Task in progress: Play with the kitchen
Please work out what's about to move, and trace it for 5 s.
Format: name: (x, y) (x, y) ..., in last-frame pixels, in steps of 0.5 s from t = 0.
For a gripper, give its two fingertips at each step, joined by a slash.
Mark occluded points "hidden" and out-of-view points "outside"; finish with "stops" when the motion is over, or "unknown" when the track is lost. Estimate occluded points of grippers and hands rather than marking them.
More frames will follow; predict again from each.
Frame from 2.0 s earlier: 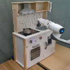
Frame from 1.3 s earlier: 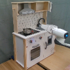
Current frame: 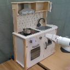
gripper: (44, 36)/(47, 38) (44, 39)/(47, 41) (44, 41)/(47, 44) (44, 42)/(46, 45) (44, 41)/(46, 46) (44, 42)/(45, 46) (43, 42)/(45, 47) (42, 42)/(43, 47) (41, 43)/(42, 48) (39, 43)/(40, 48) (38, 43)/(38, 48)

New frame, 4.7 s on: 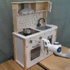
white oven door with window and gray handle: (35, 54) (35, 54) (36, 54) (37, 55) (38, 55) (38, 56) (39, 57) (39, 57) stops
gripper: (39, 42)/(39, 48) (38, 44)/(38, 46) (39, 46)/(39, 46) (40, 47)/(40, 47) (41, 48)/(41, 48) (42, 49)/(42, 49) (42, 49)/(42, 49) (42, 50)/(42, 50) (42, 51)/(42, 52) (42, 48)/(43, 54) (42, 49)/(42, 55)

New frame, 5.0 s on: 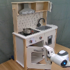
gripper: (42, 49)/(42, 55) (42, 45)/(43, 52) (43, 41)/(44, 47) (45, 38)/(46, 44) (47, 36)/(48, 41) (48, 34)/(50, 39) (48, 33)/(51, 37) (49, 31)/(53, 35) (50, 30)/(54, 33) (51, 29)/(56, 32) (52, 30)/(57, 32)

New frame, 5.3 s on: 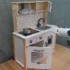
gripper: (52, 31)/(58, 33) (52, 33)/(58, 35) (51, 36)/(57, 37) (50, 39)/(57, 40) (50, 41)/(56, 42) (48, 42)/(54, 43) (47, 43)/(53, 44) (45, 44)/(51, 45) (44, 45)/(50, 46) (44, 47)/(51, 47) (48, 47)/(48, 47)

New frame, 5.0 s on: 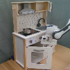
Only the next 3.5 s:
white oven door with window and gray handle: (39, 58) (39, 58) (39, 58) (39, 58) (39, 58) (39, 58) (39, 59) (39, 60)
gripper: (48, 47)/(48, 47) (49, 49)/(49, 49) (49, 50)/(49, 50) (48, 51)/(48, 51) (47, 52)/(47, 52) (46, 52)/(46, 52) (45, 53)/(45, 53) (44, 54)/(44, 54)

